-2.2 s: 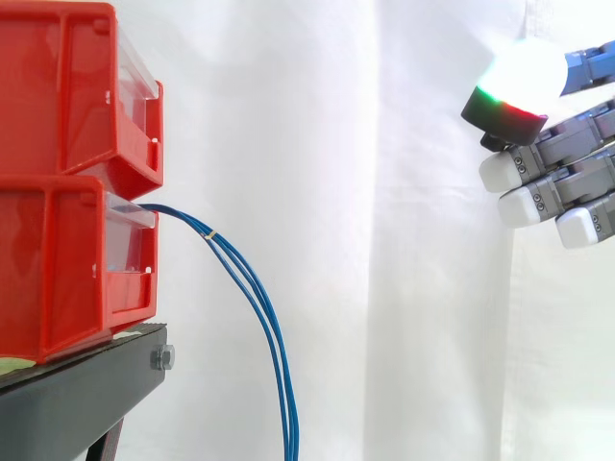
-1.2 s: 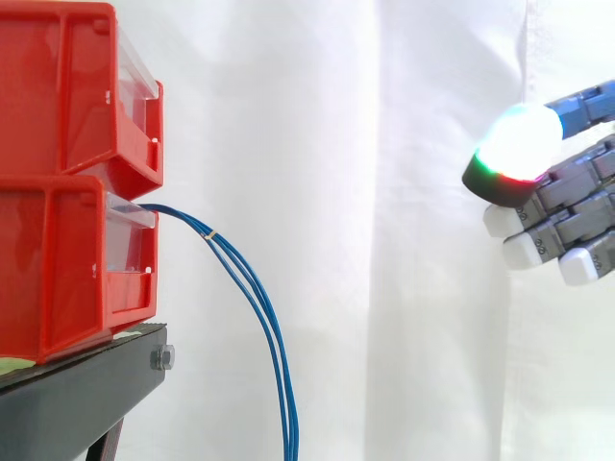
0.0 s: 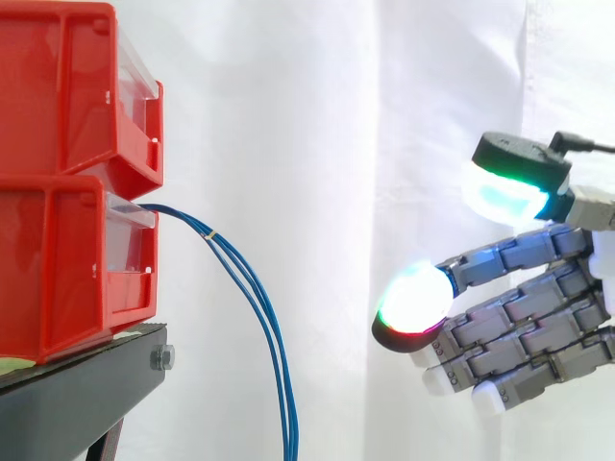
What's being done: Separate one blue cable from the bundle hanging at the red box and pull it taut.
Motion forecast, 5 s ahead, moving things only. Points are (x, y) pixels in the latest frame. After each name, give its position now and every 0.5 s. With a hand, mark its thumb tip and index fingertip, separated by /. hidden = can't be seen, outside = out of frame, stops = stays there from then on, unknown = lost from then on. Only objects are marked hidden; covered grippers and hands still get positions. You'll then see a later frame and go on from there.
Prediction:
blue cable with yellow tag: (263, 294) (263, 294) (263, 294) (263, 294) (263, 294) (263, 294) (265, 293) (275, 287) (292, 277) (301, 276) (304, 282)
blue cable: (253, 302) (253, 302) (253, 302) (253, 302) (253, 302) (253, 302) (255, 300) (268, 292) (286, 279) (292, 274) (291, 279)
blue cable: (260, 298) (260, 298) (260, 298) (260, 298) (260, 298) (260, 298) (262, 297) (272, 289) (289, 278) (298, 276) (298, 281)
five-fingered robot hand: (483, 190)/(406, 304) (440, 217)/(363, 325) (391, 245)/(314, 347) (347, 262)/(268, 371) (326, 269)/(240, 384) (313, 272)/(220, 371) (297, 242)/(214, 330) (292, 235)/(225, 319) (290, 217)/(239, 303) (288, 238)/(256, 308) (285, 246)/(255, 311)

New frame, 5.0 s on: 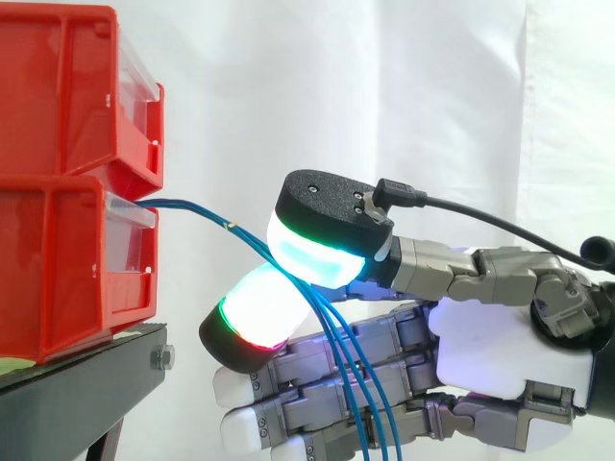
blue cable with yellow tag: (304, 282) (303, 282) (297, 281) (292, 280) (293, 280) (294, 283) (293, 292) (293, 300) (307, 294) (326, 278) (352, 255)
blue cable: (291, 279) (292, 282) (287, 275) (284, 279) (284, 279) (272, 285) (269, 294) (280, 297) (292, 288) (314, 273) (331, 247)
blue cable: (298, 281) (299, 283) (295, 282) (290, 281) (291, 281) (291, 285) (288, 293) (287, 300) (303, 294) (322, 277) (348, 254)
five-fingered robot hand: (285, 246)/(255, 311) (286, 252)/(261, 313) (297, 276)/(263, 319) (300, 259)/(251, 322) (290, 247)/(250, 321) (289, 290)/(256, 327) (296, 312)/(263, 345) (307, 286)/(269, 358) (317, 270)/(287, 345) (348, 287)/(310, 327) (361, 232)/(330, 296)

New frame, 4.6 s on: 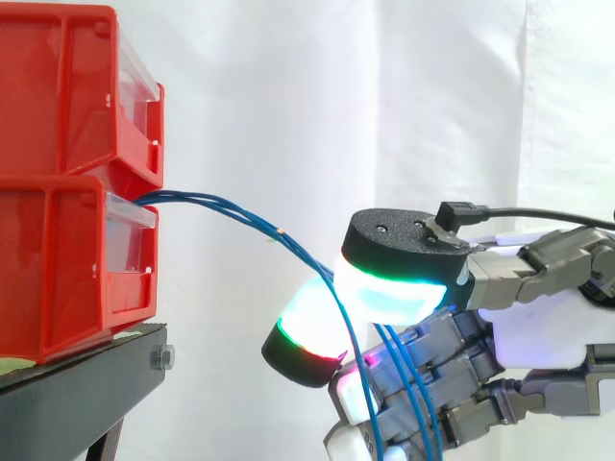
blue cable with yellow tag: (330, 275) (357, 251) (370, 226) (381, 207) (382, 212) (383, 216) (381, 219) (380, 222) (380, 220) (389, 225) (369, 255)
blue cable: (319, 270) (334, 241) (345, 220) (351, 204) (342, 208) (330, 216) (313, 229) (297, 243) (297, 247) (298, 252) (296, 264)
blue cable: (326, 273) (354, 250) (364, 224) (372, 205) (365, 217) (340, 236) (286, 263) (233, 291) (218, 301) stops
five-fingered robot hand: (355, 290)/(314, 323) (362, 217)/(333, 289) (355, 189)/(329, 252) (352, 171)/(327, 223) (362, 192)/(332, 231) (366, 200)/(337, 238) (362, 186)/(341, 243) (357, 173)/(345, 249) (354, 189)/(348, 250) (354, 191)/(350, 253) (374, 234)/(371, 301)

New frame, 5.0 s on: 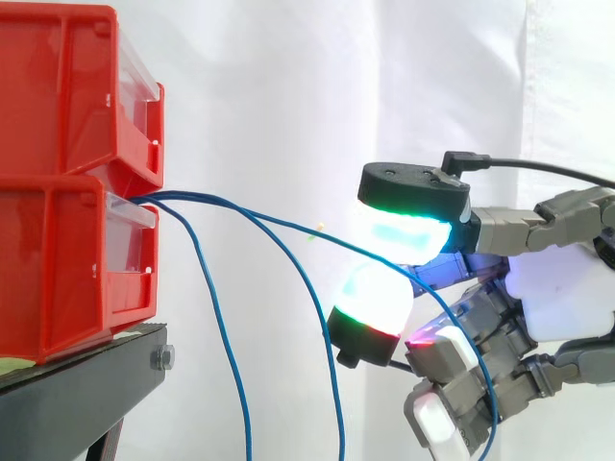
blue cable with yellow tag: (369, 255) (370, 248) (372, 245) (376, 249) (375, 243) (374, 244) (374, 243) (379, 247) (388, 254) stops
five-fingered robot hand: (374, 234)/(371, 301) (373, 227)/(367, 293) (372, 222)/(364, 287) (373, 225)/(366, 289) (374, 216)/(366, 287) (379, 221)/(366, 287) (379, 223)/(366, 287) (374, 223)/(367, 287) (372, 228)/(370, 289) stops

